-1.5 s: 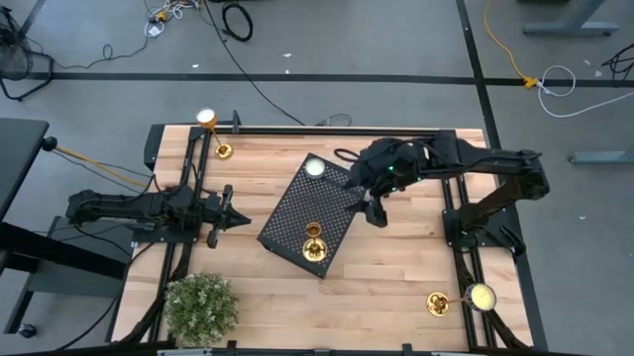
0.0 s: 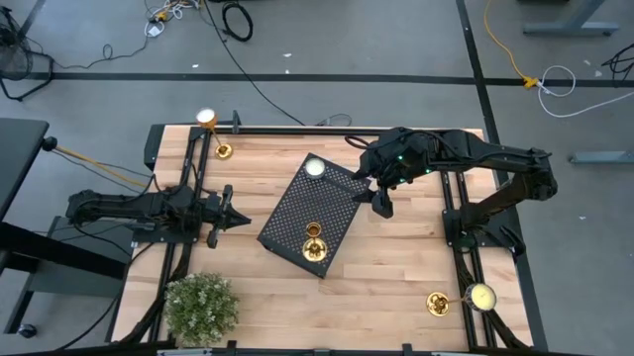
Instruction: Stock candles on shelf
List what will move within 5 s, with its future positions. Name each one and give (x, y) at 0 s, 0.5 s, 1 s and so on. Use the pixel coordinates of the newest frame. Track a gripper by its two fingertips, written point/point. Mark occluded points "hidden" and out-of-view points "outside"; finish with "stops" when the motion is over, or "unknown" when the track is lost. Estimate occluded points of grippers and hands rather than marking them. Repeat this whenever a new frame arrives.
robot's right gripper: (351, 200)/(352, 180) (351, 200)/(352, 180) (352, 200)/(353, 180) (351, 203)/(351, 182) (351, 203)/(351, 182) (349, 208)/(348, 187) (352, 220)/(350, 200) (353, 220)/(351, 200) (353, 220)/(351, 200) (357, 226)/(353, 206) (375, 238)/(369, 218)

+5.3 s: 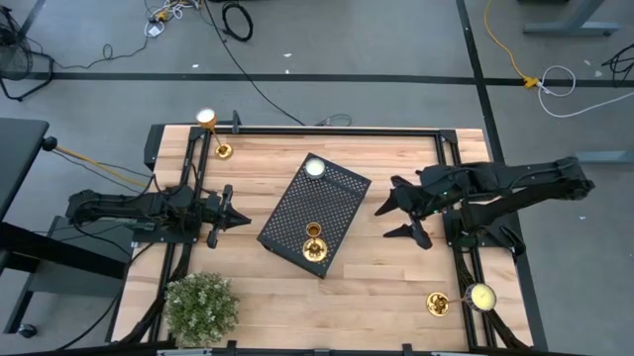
robot's right gripper: (382, 236)/(375, 216) (405, 244)/(393, 224) (409, 247)/(397, 227) (407, 247)/(396, 227) (424, 249)/(410, 230) (447, 247)/(429, 228) (473, 261)/(449, 244) (492, 286)/(457, 268) (513, 306)/(471, 291) (524, 312)/(482, 299) (536, 317)/(492, 306)

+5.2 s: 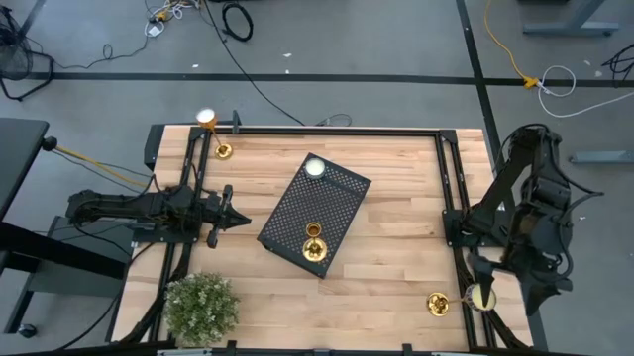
yellow candle in glass jar: (480, 298) (480, 298) (480, 298) (480, 298) (480, 298) (480, 298) (485, 298) (489, 299) (484, 297) (451, 283) (408, 251)
robot's right gripper: (531, 319)/(488, 309) (510, 320)/(472, 307) (500, 317)/(464, 303) (499, 313)/(463, 300) (497, 311)/(464, 300) (495, 311)/(466, 300) (496, 311)/(468, 301) (511, 313)/(480, 302) (501, 315)/(470, 300) (462, 302)/(435, 282) (405, 266)/(392, 240)

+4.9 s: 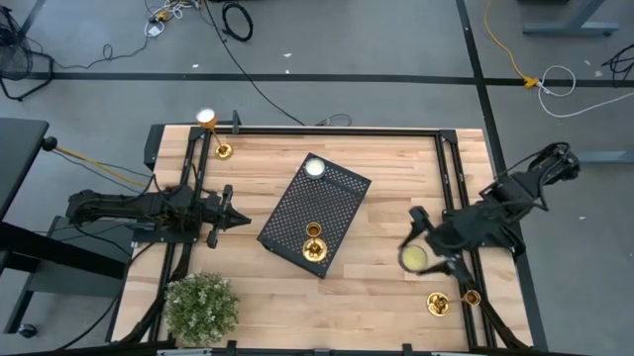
yellow candle in glass jar: (413, 258) (386, 225) (365, 199) (352, 188) (341, 180) (336, 178) stops
robot's right gripper: (415, 275)/(399, 250) (377, 237)/(373, 212) (359, 210)/(361, 188) (344, 197)/(348, 176) (336, 190)/(343, 171) (329, 186)/(336, 168) stops

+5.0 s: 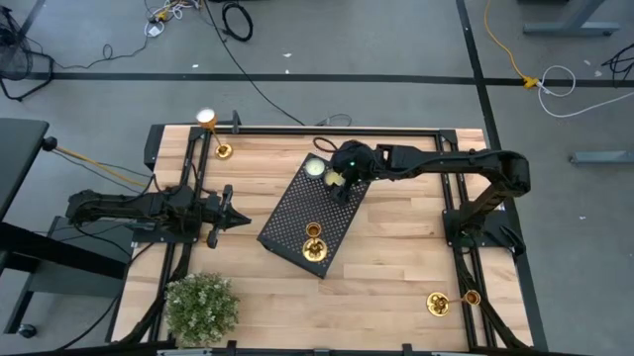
robot's right gripper: (325, 187)/(334, 167) (339, 192)/(346, 171) (344, 200)/(349, 184) (342, 195)/(344, 187) (343, 189)/(344, 186) (343, 188)/(344, 186) (343, 188)/(343, 186) (343, 188)/(343, 187) (343, 188)/(343, 186) (344, 186)/(344, 184) (351, 177)/(351, 175)

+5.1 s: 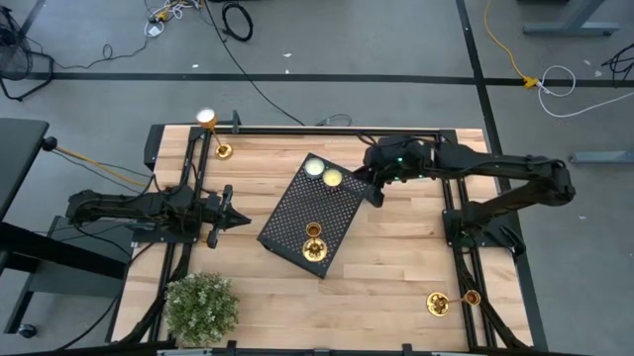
robot's right gripper: (352, 175)/(353, 173) (367, 181)/(368, 179) (376, 181)/(377, 179) (375, 179)/(375, 177) (380, 179)/(380, 177) (389, 185)/(389, 183) (401, 207)/(400, 205) (422, 241)/(418, 236) (460, 276)/(443, 264) (483, 296)/(458, 283) (496, 308)/(470, 298)

